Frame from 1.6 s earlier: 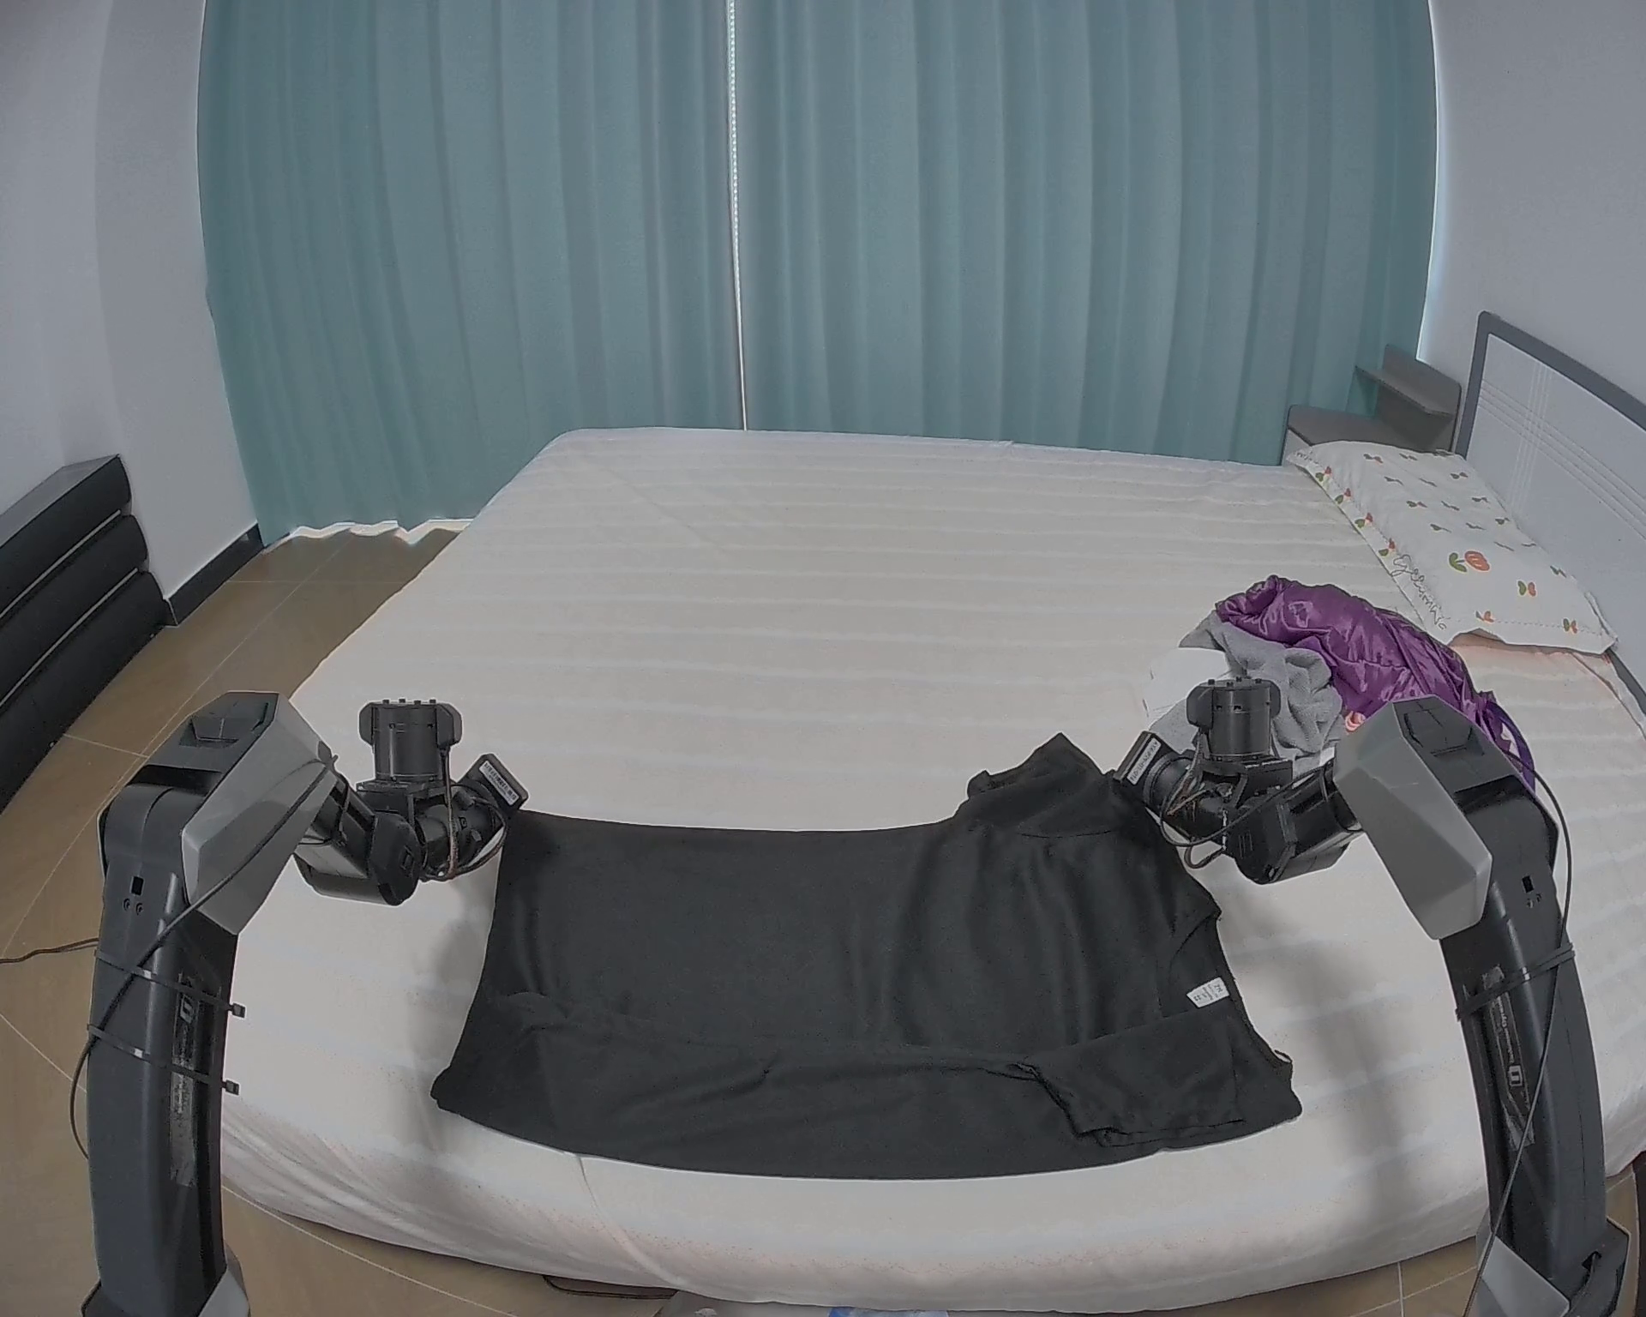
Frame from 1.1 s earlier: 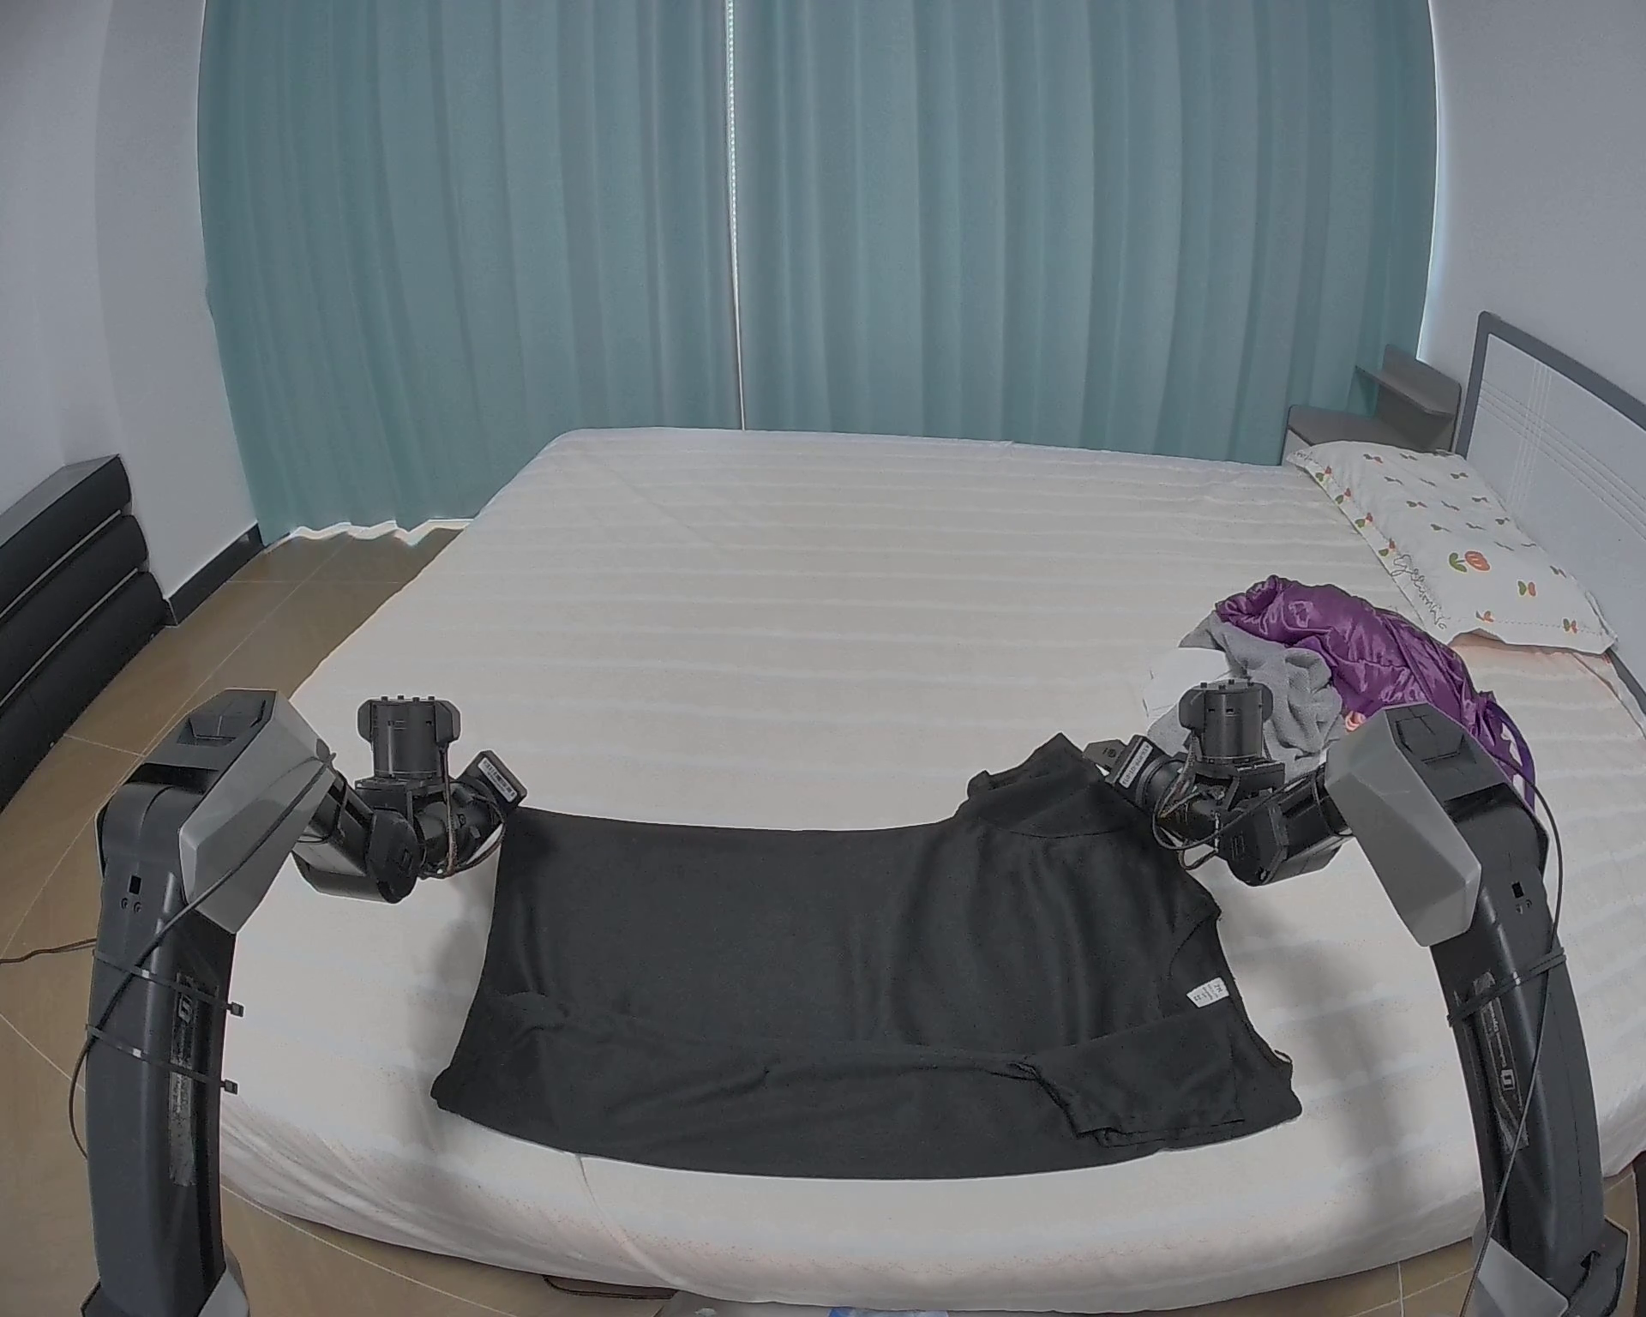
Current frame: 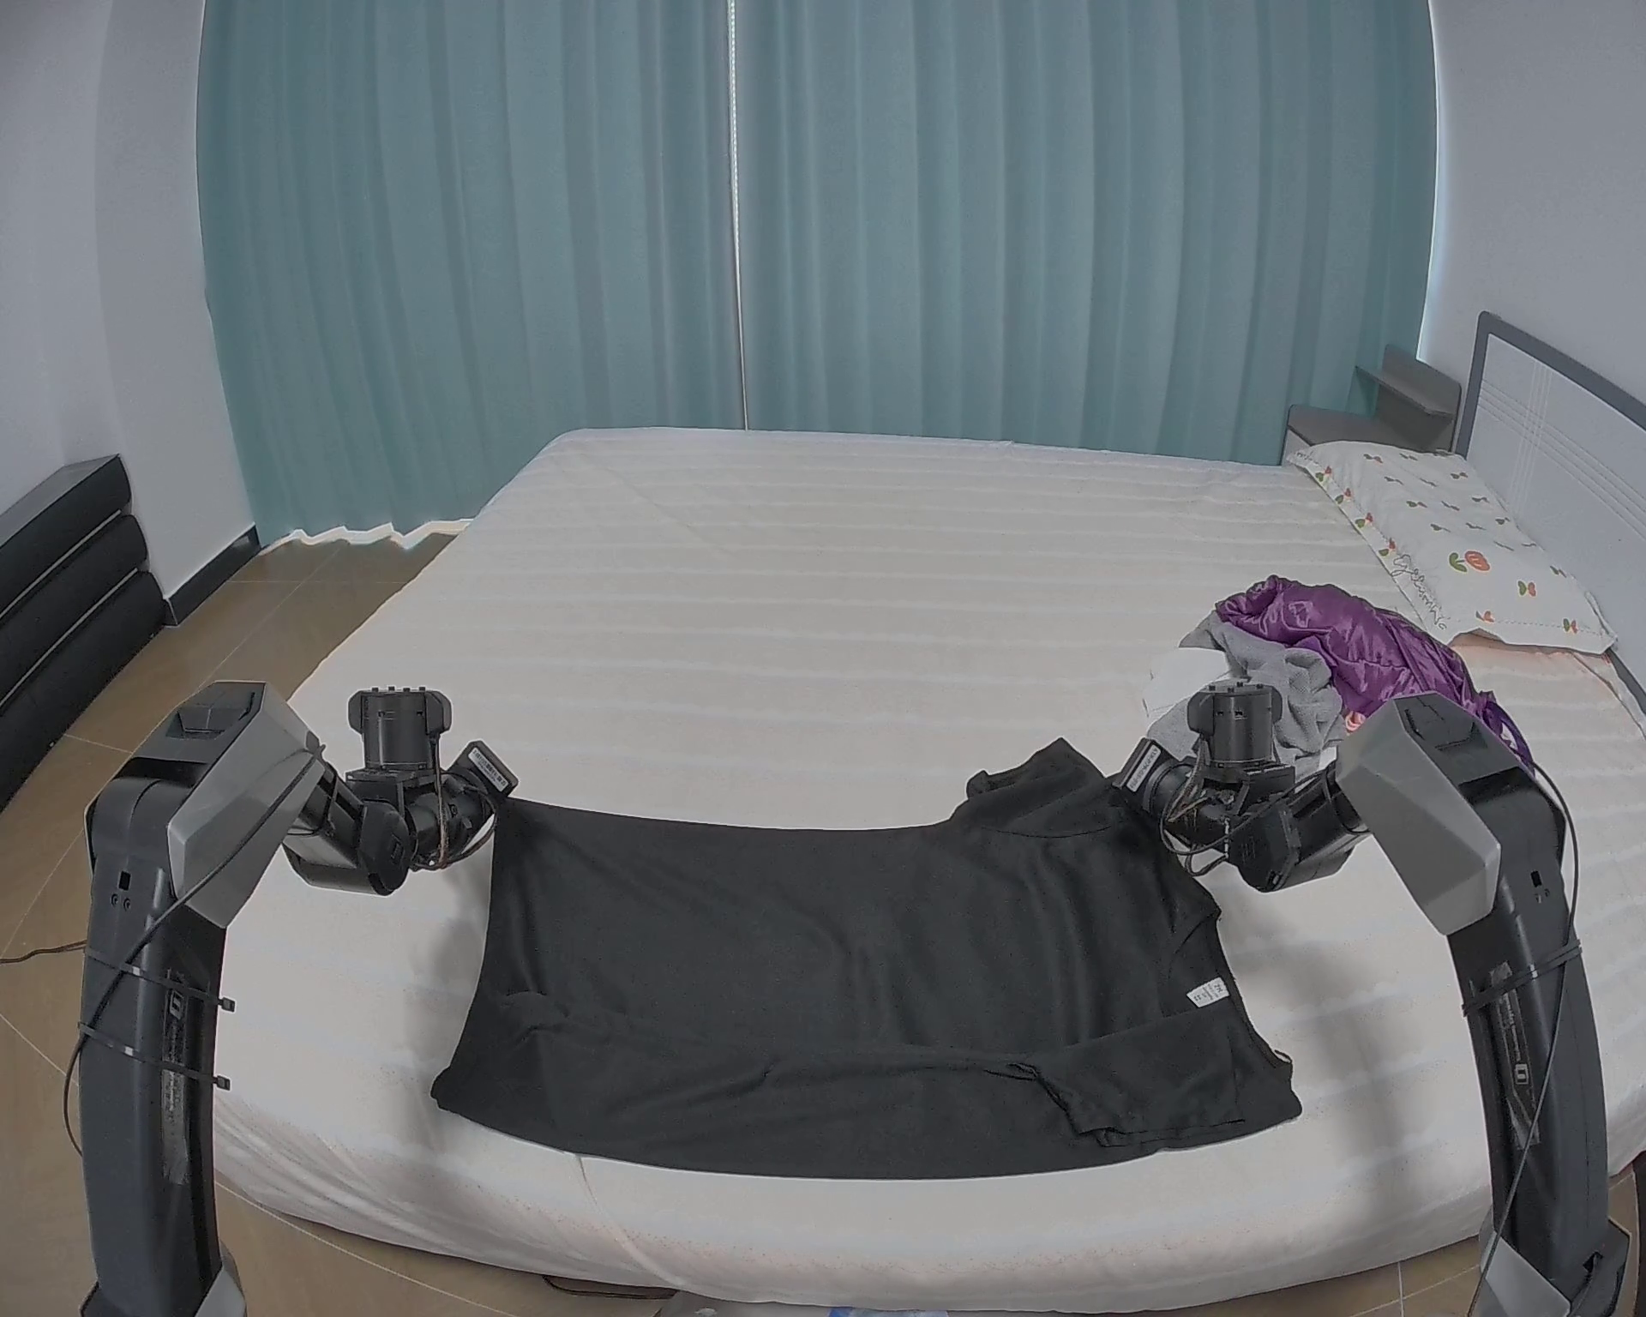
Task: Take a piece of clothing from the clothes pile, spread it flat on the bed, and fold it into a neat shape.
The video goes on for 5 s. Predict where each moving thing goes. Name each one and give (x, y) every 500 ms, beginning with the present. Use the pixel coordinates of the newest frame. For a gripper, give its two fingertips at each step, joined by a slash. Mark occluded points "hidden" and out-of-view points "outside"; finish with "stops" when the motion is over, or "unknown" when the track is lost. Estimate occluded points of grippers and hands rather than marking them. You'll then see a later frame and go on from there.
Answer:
black T-shirt: (880, 977) (870, 971) (865, 969) (866, 977) (864, 983) (864, 975) (861, 958) (859, 968) (861, 1000) (862, 1021) (865, 1028)
robot's left gripper: (494, 790)/(497, 786) (484, 774)/(487, 770) (477, 761)/(480, 757) (476, 786)/(480, 782) (466, 801)/(469, 797) (460, 759)/(463, 754) (463, 742)/(466, 738) (458, 764)/(462, 760) (454, 796)/(457, 792) (452, 878)/(456, 875) (456, 944)/(460, 941)
robot's right gripper: (1130, 782)/(1133, 784) (1172, 767)/(1175, 771) (1204, 756)/(1207, 760) (1210, 793)/(1213, 797) (1226, 826)/(1229, 830) (1221, 773)/(1224, 777) (1190, 731)/(1193, 734) (1195, 749)/(1198, 753) (1213, 806)/(1216, 809) (1229, 905)/(1233, 908) (1229, 976)/(1232, 979)

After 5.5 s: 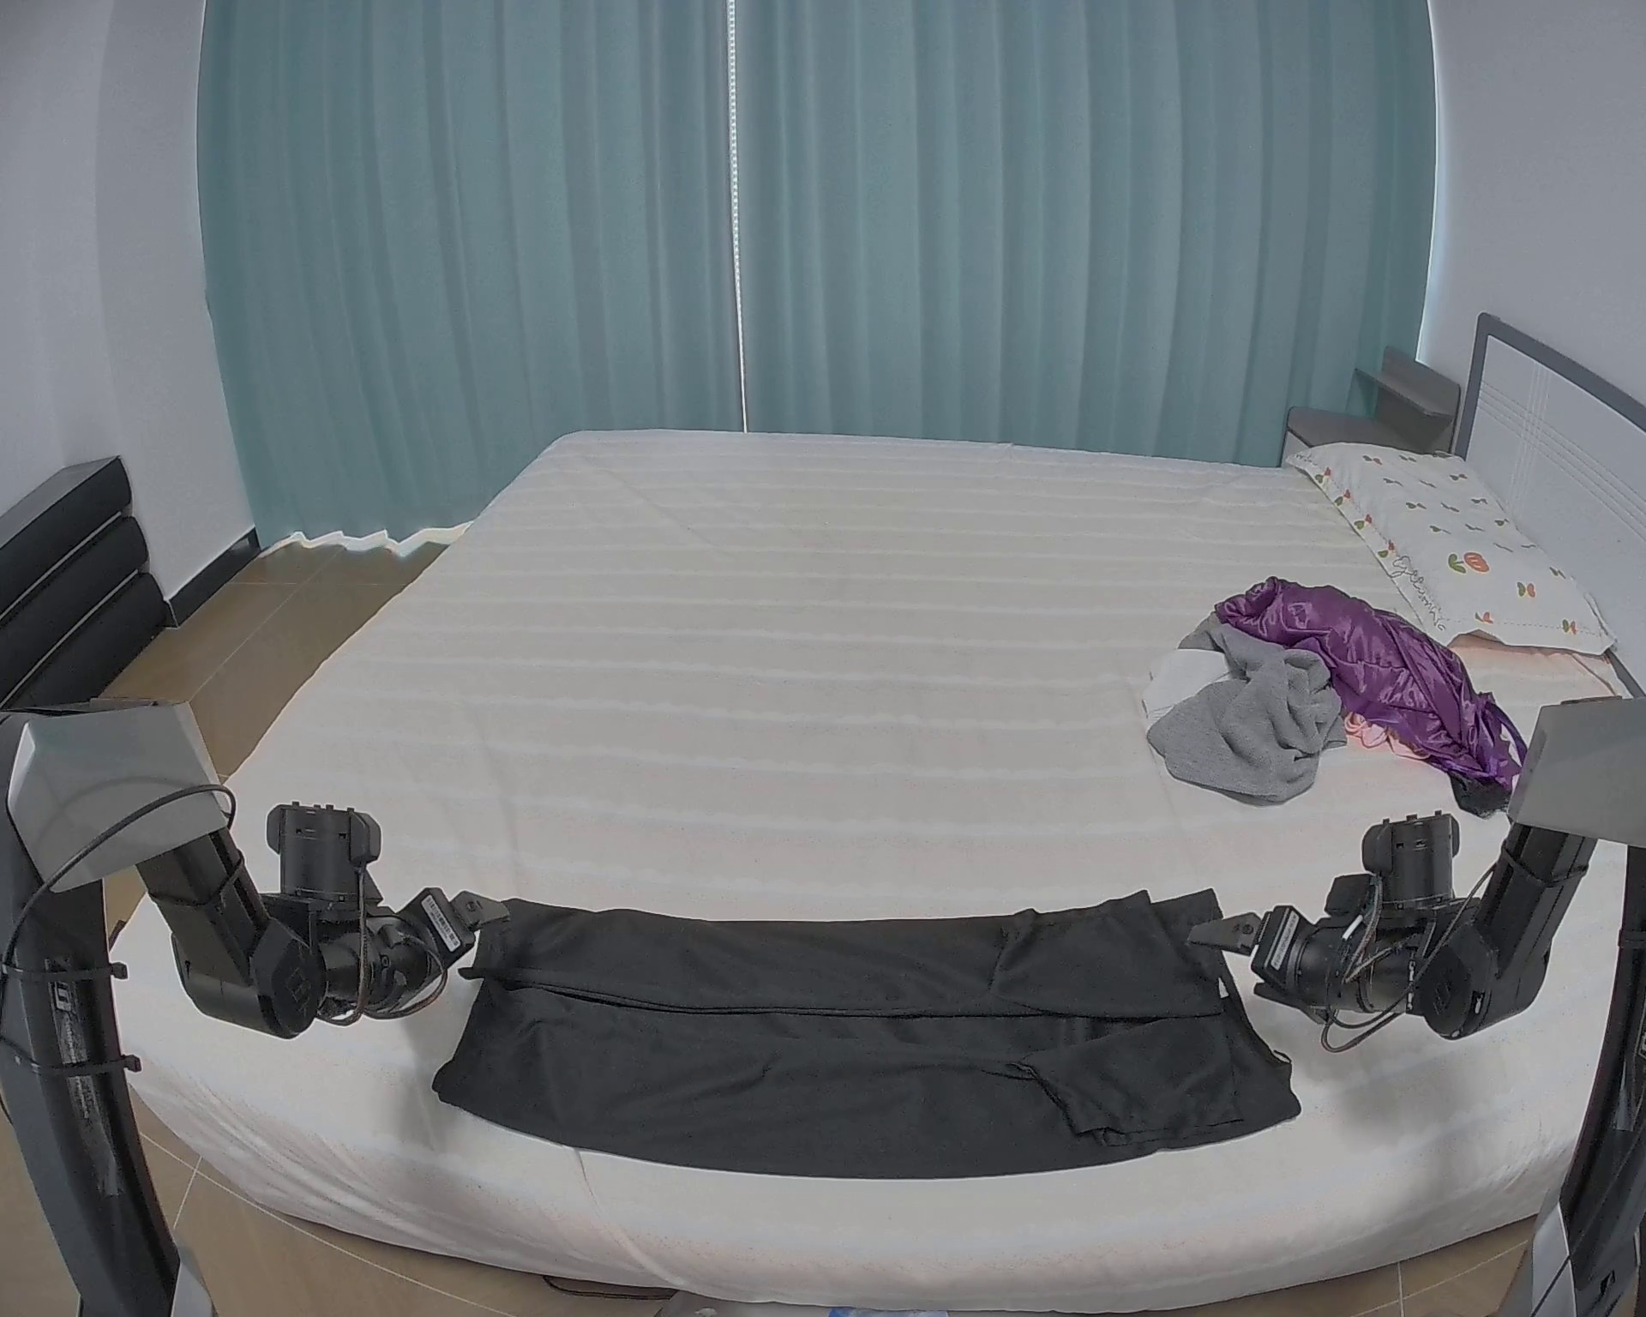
robot's left gripper: (427, 971)/(501, 910) (462, 880)/(532, 818) (480, 912)/(557, 862) (497, 900)/(520, 885) (483, 891)/(487, 887) (489, 891)/(494, 887) (489, 890)/(494, 886) (480, 899)/(504, 879) (446, 901)/(508, 829) (432, 890)/(491, 816) (432, 889)/(492, 815)
robot's right gripper: (1197, 935)/(1260, 986) (1189, 862)/(1239, 925) (1182, 880)/(1231, 941) (1181, 885)/(1230, 946) (1181, 883)/(1230, 944) (1184, 865)/(1239, 927) (1196, 893)/(1200, 897) (1204, 881)/(1216, 893) (1171, 875)/(1223, 937) (1159, 937)/(1222, 983) (1154, 955)/(1212, 991)

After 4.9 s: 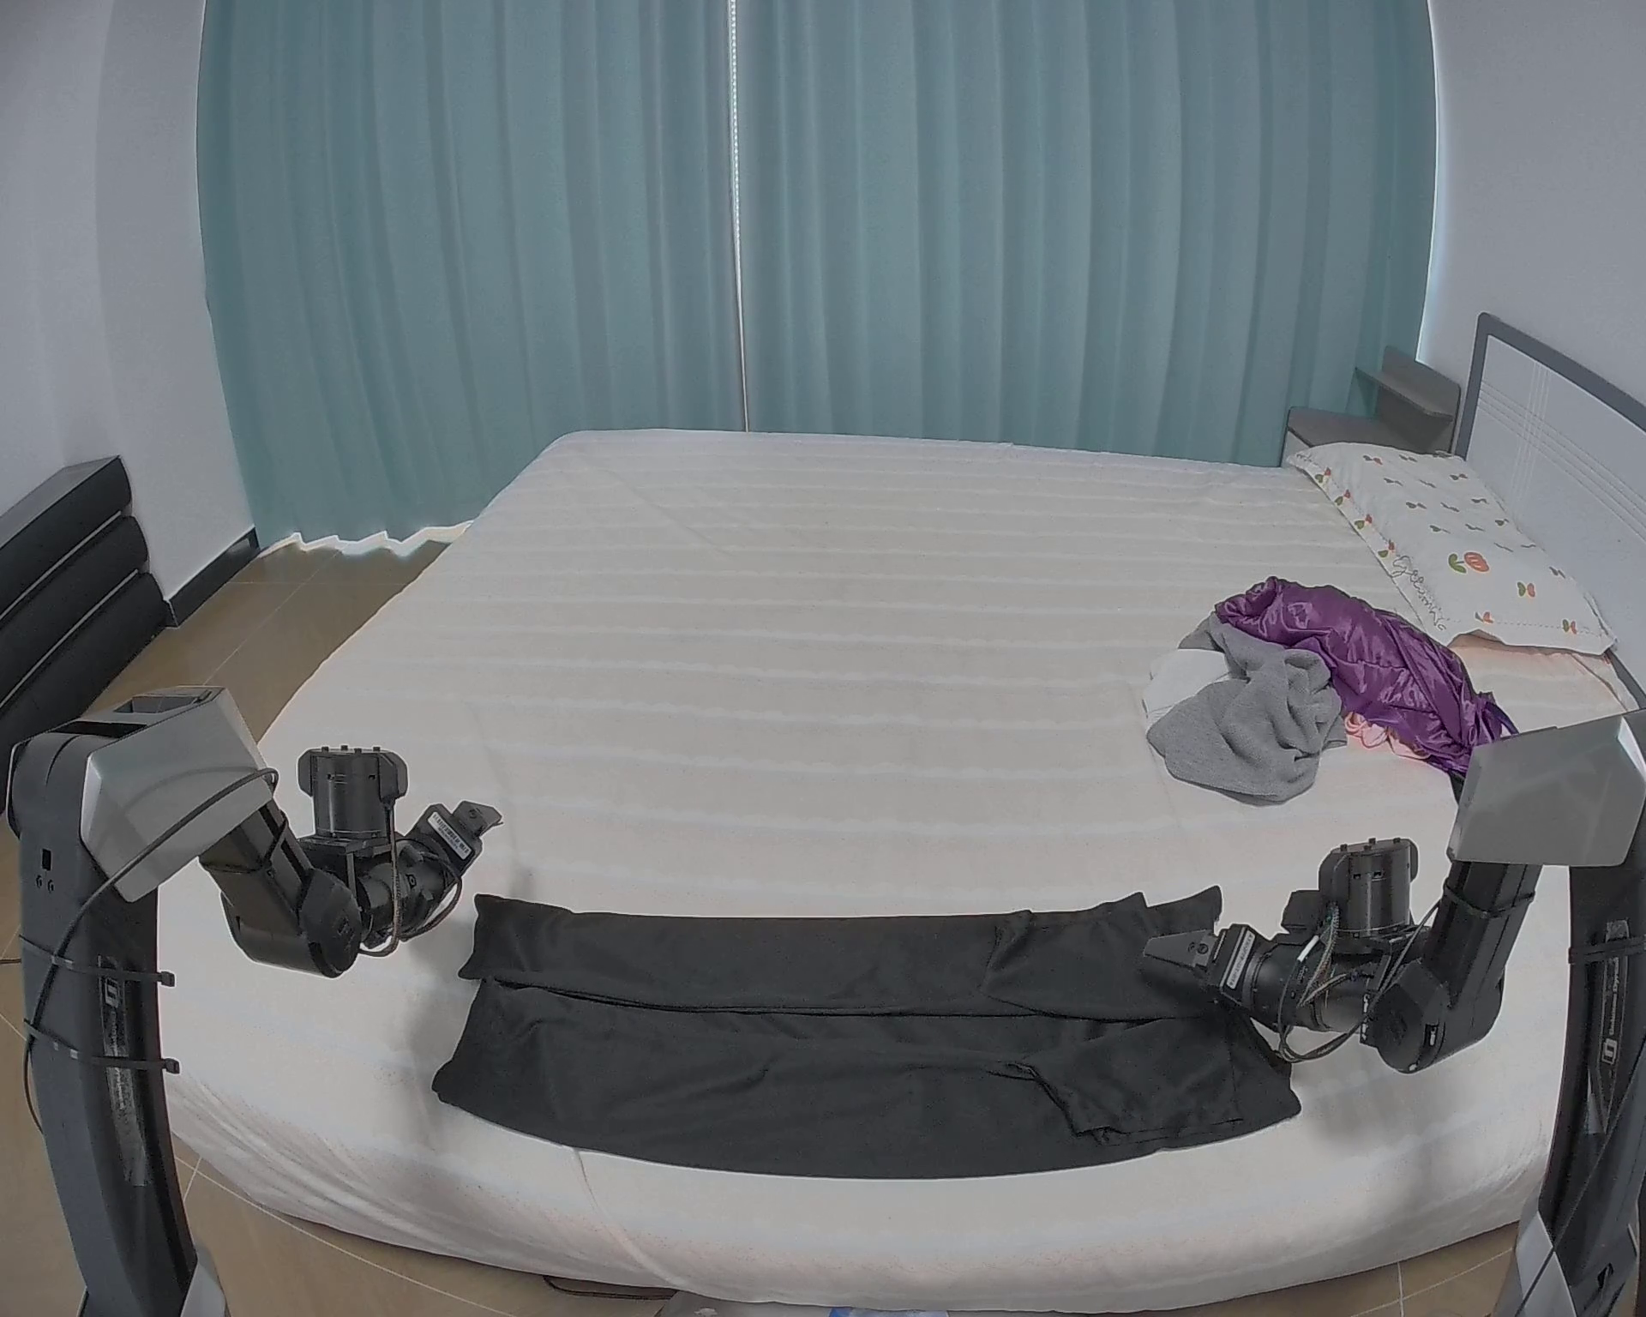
robot's left gripper: (432, 890)/(492, 816) (432, 894)/(492, 819) (435, 925)/(500, 851) (460, 971)/(533, 909) (484, 970)/(489, 967) (464, 912)/(468, 909) (443, 914)/(448, 911) (451, 955)/(459, 950) (428, 926)/(507, 862) (457, 922)/(533, 870) (479, 879)/(483, 876)
robot's right gripper: (1151, 949)/(1218, 992) (1190, 980)/(1194, 983) (1208, 991)/(1212, 994) (1211, 989)/(1215, 992) (1211, 988)/(1215, 990) (1215, 963)/(1219, 966) (1223, 961)/(1227, 964) (1218, 995)/(1223, 997) (1203, 934)/(1262, 984) stops

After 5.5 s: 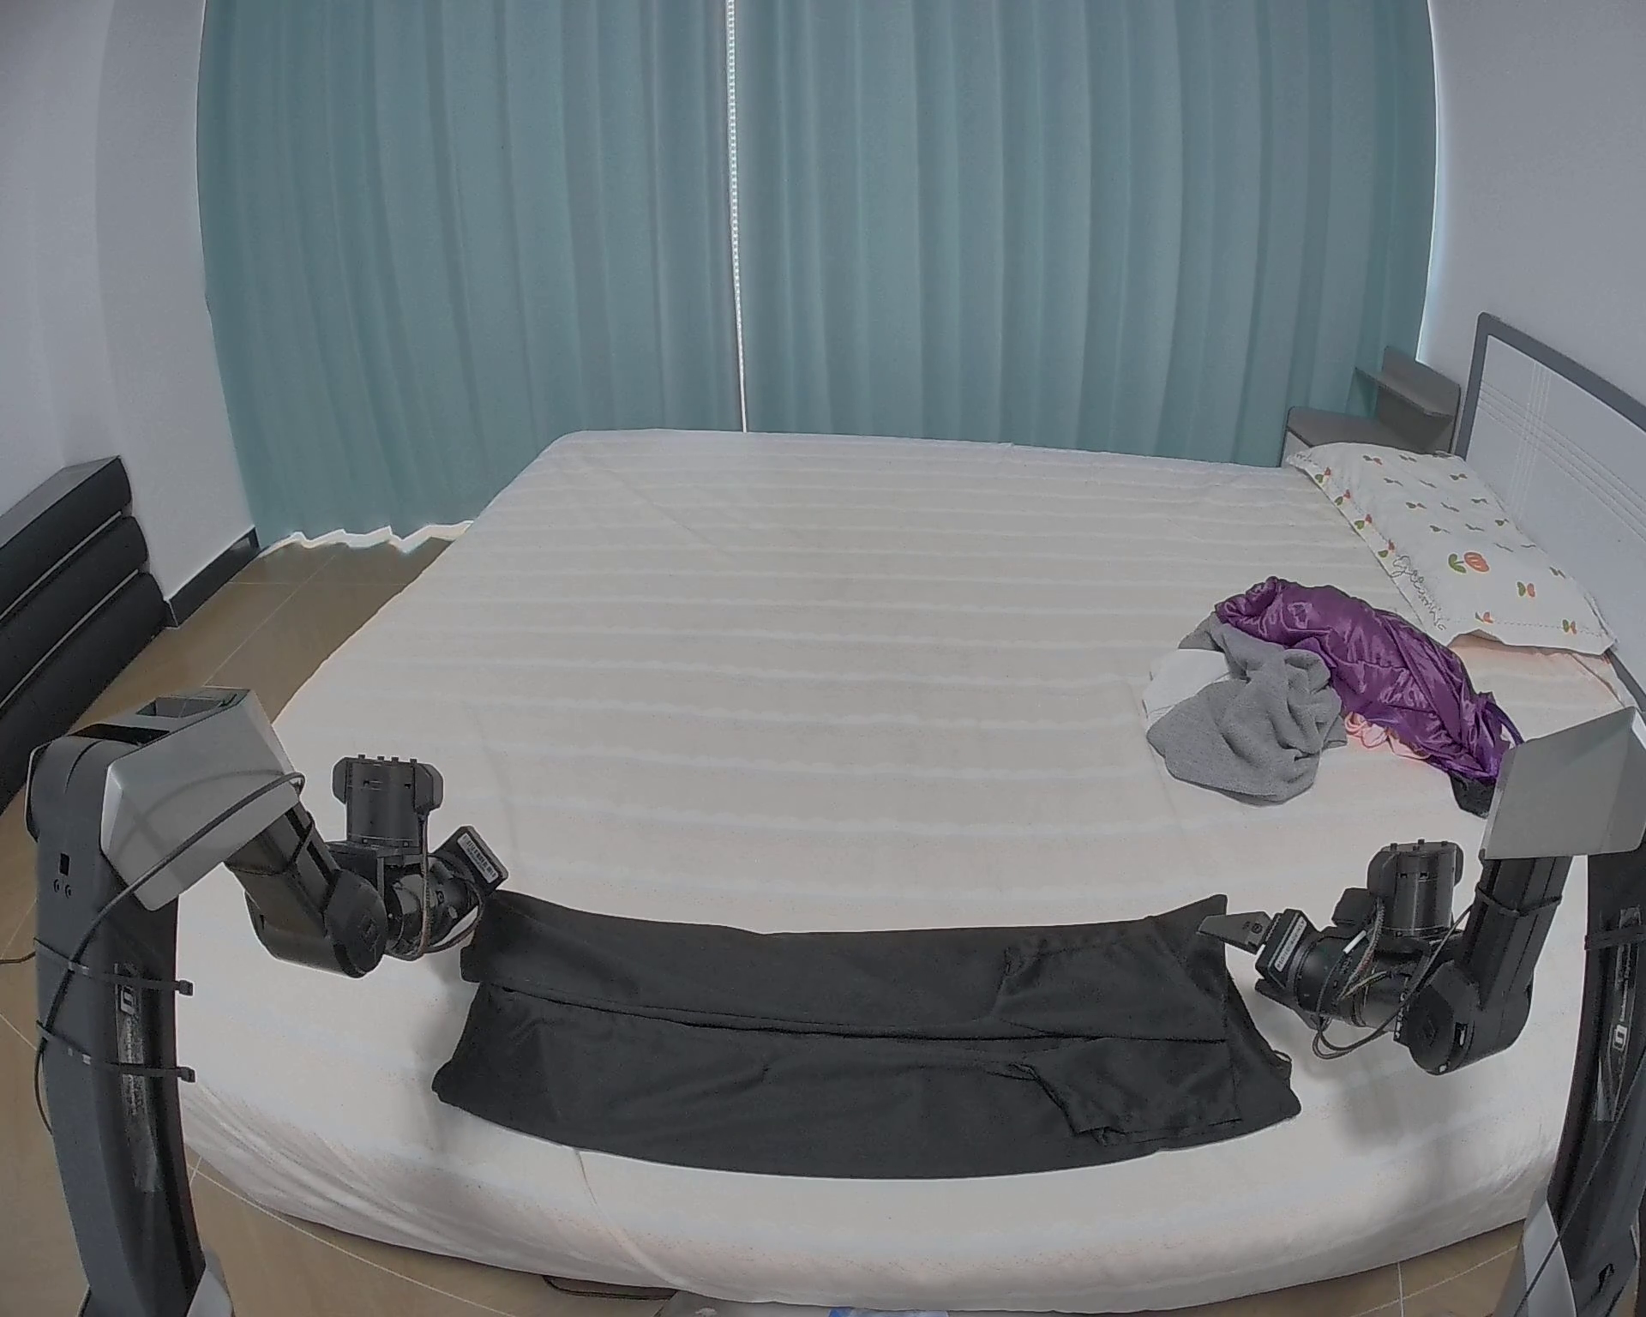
black T-shirt: (864, 1037) (864, 1037) (863, 1019) (862, 991) (862, 985) (862, 983) (862, 983) (862, 984) (862, 994) stops
robot's left gripper: (474, 880)/(480, 875) (433, 911)/(498, 840) (432, 985)/(502, 910) (436, 1034)/(519, 973) (465, 1018)/(495, 999) (467, 1013)/(472, 1009) (463, 1014)/(468, 1011) (448, 1001)/(453, 997) (438, 1034)/(444, 1031) (416, 1063)/(476, 1035) (425, 979)/(508, 923)
robot's right gripper: (1207, 927)/(1261, 984) (1220, 900)/(1267, 967) (1242, 938)/(1281, 1018) (1233, 978)/(1270, 1060) (1211, 1010)/(1263, 1084) (1190, 1019)/(1252, 1086) (1207, 1041)/(1212, 1045) (1224, 1033)/(1228, 1037) (1230, 1073)/(1234, 1077) (1205, 1087)/(1251, 1122) (1243, 986)/(1300, 1054)

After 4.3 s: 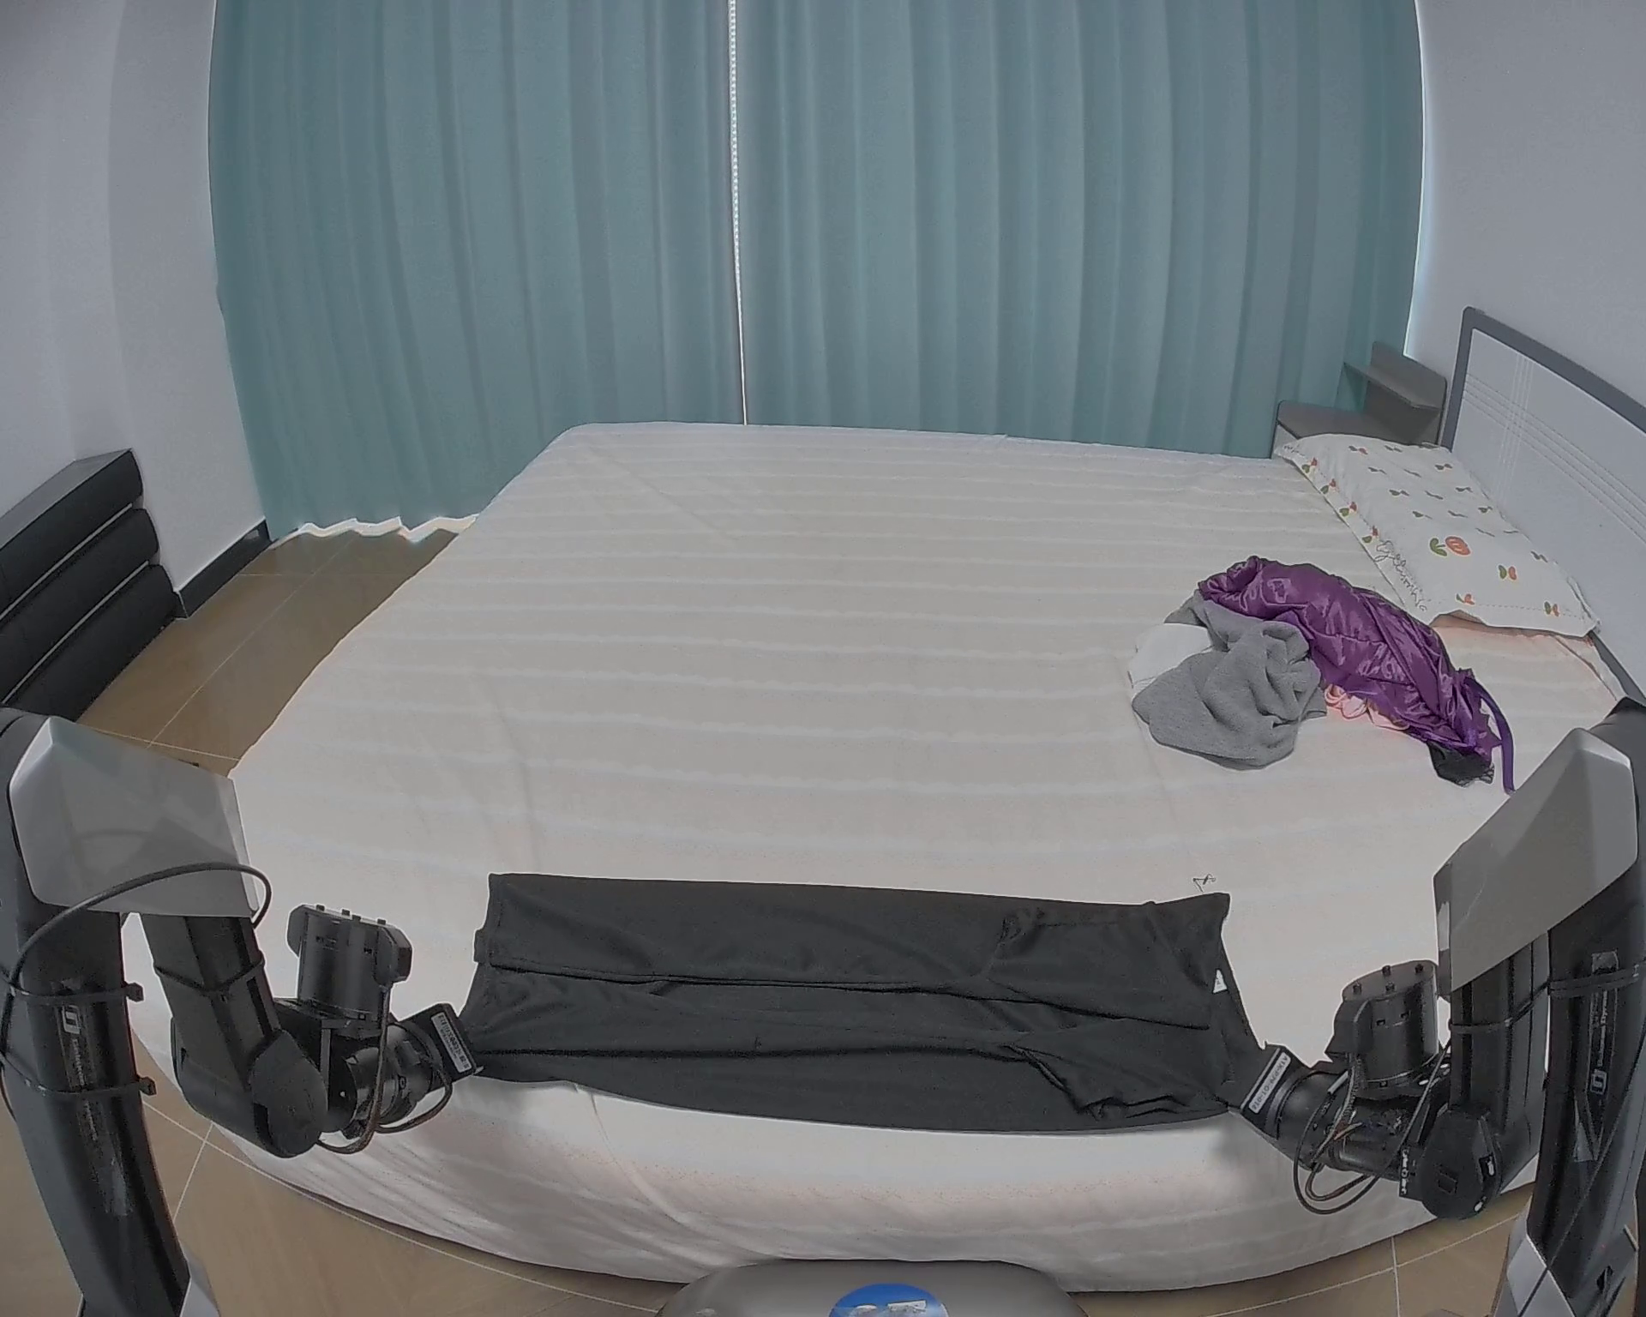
robot's left gripper: (439, 1049)/(447, 1046) (403, 1030)/(492, 979) (457, 983)/(542, 934) (503, 963)/(522, 952) (489, 947)/(494, 944) (484, 942)/(489, 939) (484, 946)/(489, 943) (481, 943)/(486, 940) (472, 945)/(477, 942) (476, 943)/(481, 940) (481, 948)/(491, 942)
robot's right gripper: (1227, 1093)/(1233, 1098) (1214, 1025)/(1281, 1087) (1263, 968)/(1310, 1042) (1263, 977)/(1309, 1051) (1255, 989)/(1302, 1061) (1202, 987)/(1261, 1042) (1170, 1010)/(1223, 1038) (1212, 1014)/(1216, 1016) (1227, 1002)/(1231, 1004) stops

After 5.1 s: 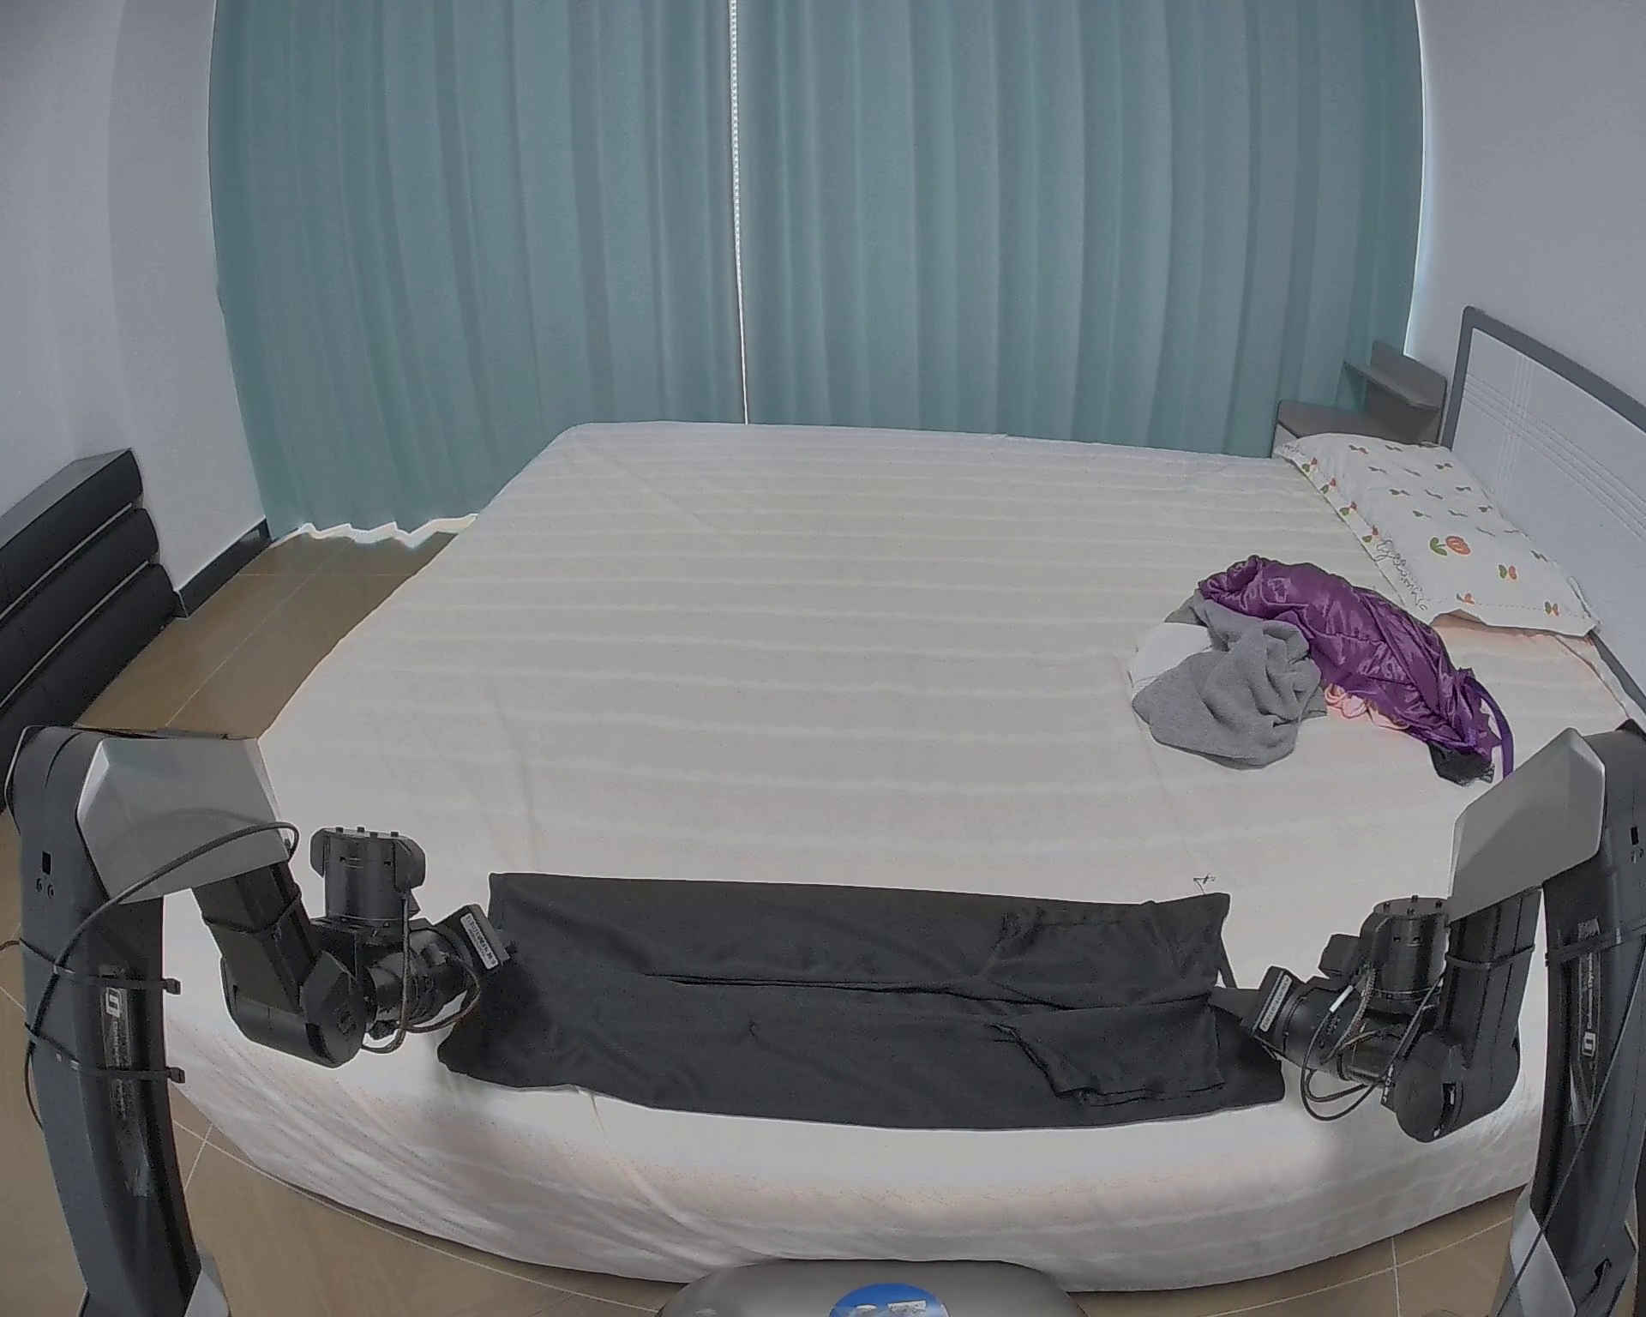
black T-shirt: (859, 1003) (859, 1003) (859, 1003) (859, 1003) (860, 1003) (860, 1003) (861, 1003) (862, 1001) (862, 998) (860, 980) (847, 960)
robot's left gripper: (471, 955)/(503, 936) (432, 963)/(508, 908) (464, 920)/(546, 887) (466, 940)/(551, 918) (471, 950)/(557, 934) (494, 956)/(583, 945) (533, 950)/(540, 949) (529, 935)/(536, 933) (529, 925)/(537, 924) (540, 901)/(547, 898) (550, 881)/(556, 878)
robot's right gripper: (1215, 995)/(1229, 1004) (1217, 953)/(1263, 1014) (1224, 943)/(1266, 1008) (1222, 951)/(1265, 1015) stops

